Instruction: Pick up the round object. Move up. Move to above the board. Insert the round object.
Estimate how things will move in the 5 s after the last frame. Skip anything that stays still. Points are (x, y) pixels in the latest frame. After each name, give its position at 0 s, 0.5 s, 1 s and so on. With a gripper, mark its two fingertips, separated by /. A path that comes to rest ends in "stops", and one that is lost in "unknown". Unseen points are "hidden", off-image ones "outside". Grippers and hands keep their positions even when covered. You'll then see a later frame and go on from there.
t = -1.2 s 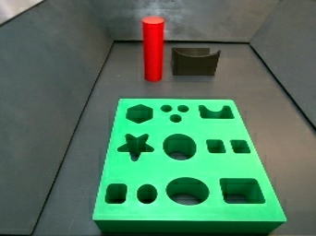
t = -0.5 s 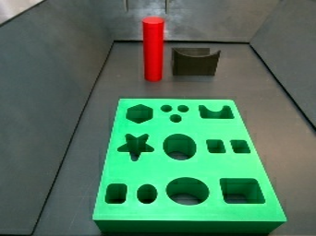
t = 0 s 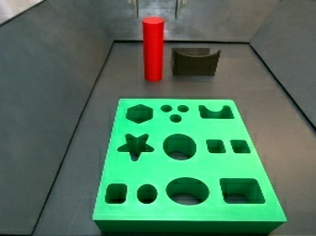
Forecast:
red cylinder: (153, 49) (154, 49) (158, 49) (158, 48) (159, 45) (156, 27) (142, 11) (137, 3) (146, 4) (155, 7) (166, 26)
gripper: (176, 21)/(141, 20) (176, 37)/(143, 37) (167, 35)/(152, 35) (167, 36)/(153, 36) (168, 34)/(153, 34) (165, 11)/(149, 12) outside outside outside outside outside

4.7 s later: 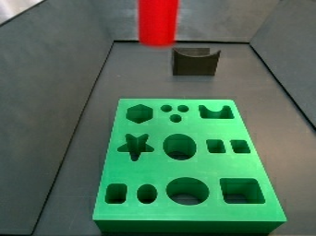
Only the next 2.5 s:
red cylinder: (158, 8) (172, 39) (182, 70) (189, 88) (190, 99) (182, 105)
gripper: outside (202, 11)/(167, 12) (201, 51)/(168, 52) (214, 73)/(181, 72) (209, 86)/(178, 85) (205, 86)/(175, 85)

